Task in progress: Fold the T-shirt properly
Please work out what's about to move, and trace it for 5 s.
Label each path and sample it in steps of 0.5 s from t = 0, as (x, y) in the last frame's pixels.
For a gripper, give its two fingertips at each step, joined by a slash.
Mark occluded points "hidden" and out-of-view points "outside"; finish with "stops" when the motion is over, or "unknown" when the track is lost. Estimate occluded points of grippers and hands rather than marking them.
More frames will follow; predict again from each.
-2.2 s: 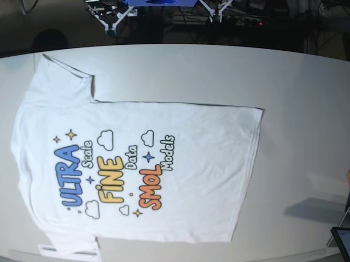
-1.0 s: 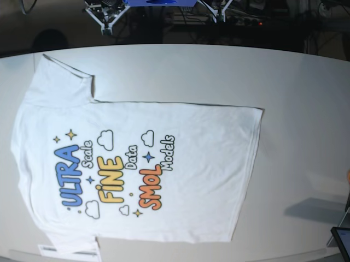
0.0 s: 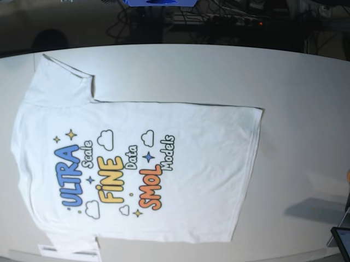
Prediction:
robot's left gripper: outside (293, 10)/(293, 10) (301, 70)/(301, 70) (318, 105)/(318, 105) (317, 101)/(317, 101) (316, 100)/(316, 100) (315, 94)/(315, 95) (315, 93)/(298, 96) (291, 96)/(278, 105) (272, 110)/(261, 119) (256, 113)/(244, 120)
robot's right gripper: outside (35, 13)/(33, 12) (37, 74)/(34, 73) (33, 80)/(21, 75) (42, 70)/(33, 61) (43, 69)/(35, 61) (52, 74)/(46, 69) (51, 72)/(51, 71) stops

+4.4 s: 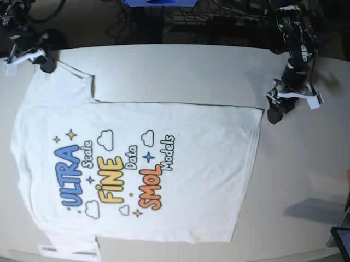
white printed T-shirt: (129, 165) (129, 165) (129, 165) (129, 165) (129, 164) (131, 159) (132, 153) (139, 152) (139, 155) (140, 160) (141, 167)
robot's left gripper: (280, 106)/(269, 116) (257, 112)/(244, 120) (248, 112)/(242, 116) (250, 112)/(244, 116) (248, 116)/(247, 116) (249, 112)/(249, 112) (248, 90)/(248, 91) (265, 97)/(265, 97) (269, 109)/(269, 109) (270, 118)/(269, 118) (270, 127)/(270, 127)
robot's right gripper: (51, 71)/(51, 71) (51, 71)/(51, 71) (51, 71)/(51, 71) (51, 71)/(51, 71) (51, 71)/(51, 71) (47, 68)/(47, 68) (48, 71)/(48, 71) (46, 85)/(45, 85) (46, 104)/(46, 104) (37, 119)/(37, 119) (38, 133)/(38, 133)

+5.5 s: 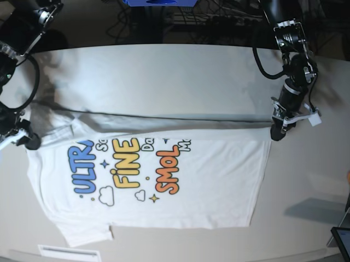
robot's left gripper: (272, 138)/(272, 138) (272, 149)/(272, 150) (272, 156)/(272, 156) (269, 166)/(269, 167) (289, 158)/(285, 170) (283, 152)/(283, 152) (273, 155)/(272, 155) (260, 154)/(260, 154) (260, 136)/(260, 136) (260, 131)/(259, 131) (268, 161)/(268, 161)
robot's right gripper: (37, 146)/(36, 145) (47, 155)/(46, 155) (46, 152)/(46, 152) (45, 155)/(43, 154) (46, 160)/(35, 152) (66, 141)/(59, 142) (68, 138)/(67, 138) (64, 127)/(63, 127) (64, 122)/(63, 122) stops

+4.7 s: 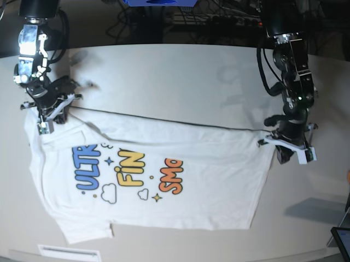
white printed T-shirt: (142, 173) (142, 168) (141, 163) (146, 143) (148, 132) (148, 130) stops
robot's left gripper: (275, 155)/(275, 155) (262, 152)/(262, 152) (259, 133)/(259, 133) (261, 97)/(261, 97) (270, 78)/(270, 78) (270, 78)/(270, 78) (275, 93)/(275, 93) (282, 104)/(282, 104) (286, 104)/(286, 104) stops
robot's right gripper: (62, 120)/(62, 120) (62, 120)/(62, 120) (60, 116)/(60, 116) (52, 100)/(52, 100) (50, 87)/(50, 87) (47, 85)/(46, 85) (43, 100)/(43, 101) (72, 83)/(61, 88) (95, 79)/(78, 88) (89, 90)/(78, 95) (86, 91)/(75, 96)

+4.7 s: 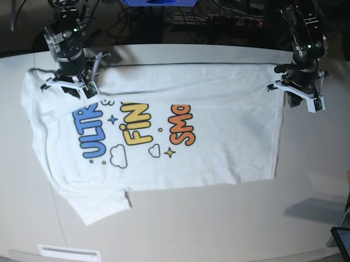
robot's right gripper: (84, 93)/(77, 96) (84, 92)/(78, 94) (79, 97)/(79, 98) (82, 96)/(74, 99) (85, 83)/(73, 89) (85, 84)/(73, 90) (83, 87)/(75, 91) (82, 95)/(81, 95) (95, 109)/(94, 109) (92, 118)/(86, 121) (83, 145)/(73, 150)

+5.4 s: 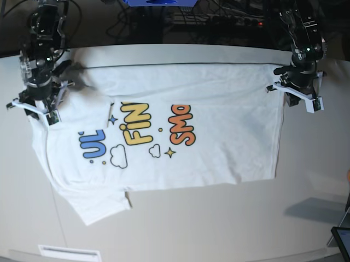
white printed T-shirt: (148, 129) (148, 129) (148, 129) (148, 128) (148, 125) (148, 122) (149, 119) stops
robot's left gripper: (287, 101)/(286, 101) (291, 107)/(291, 107) (272, 85)/(272, 85) (279, 93)/(279, 93) (278, 89)/(278, 89) (279, 82)/(279, 82) (281, 82)/(281, 82) (302, 95)/(302, 95) (319, 141)/(319, 141) (307, 160)/(302, 161) (307, 159)/(301, 160)
robot's right gripper: (47, 116)/(37, 119) (49, 105)/(48, 105) (46, 100)/(46, 100) (51, 86)/(51, 86) (52, 77)/(52, 77) (52, 74)/(52, 74) (50, 74)/(50, 74) (43, 100)/(43, 100) (48, 161)/(43, 164) (58, 175)/(41, 181) (58, 176)/(39, 178)

